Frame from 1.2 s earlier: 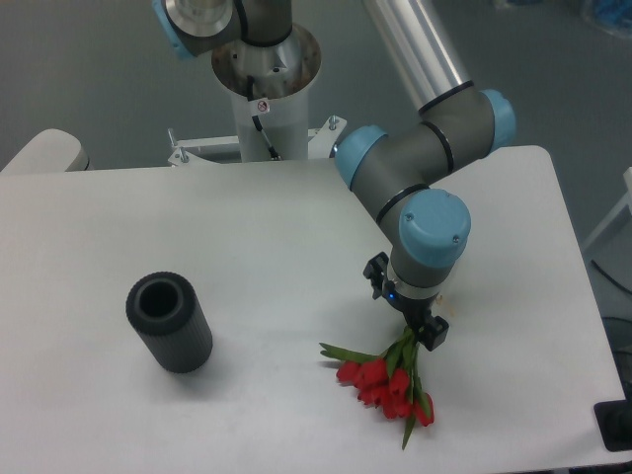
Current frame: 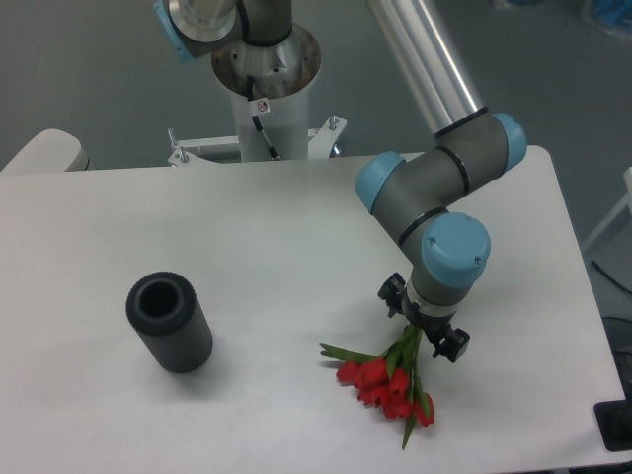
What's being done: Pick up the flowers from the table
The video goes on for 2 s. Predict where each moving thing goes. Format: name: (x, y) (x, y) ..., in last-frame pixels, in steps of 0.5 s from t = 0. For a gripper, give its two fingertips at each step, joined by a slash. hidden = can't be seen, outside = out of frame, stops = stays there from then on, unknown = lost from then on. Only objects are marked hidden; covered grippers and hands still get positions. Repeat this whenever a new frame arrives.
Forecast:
gripper: (435, 350)/(395, 312) (438, 354)/(395, 321) (426, 350)/(400, 331) (424, 345)/(411, 335) (440, 347)/(427, 337)

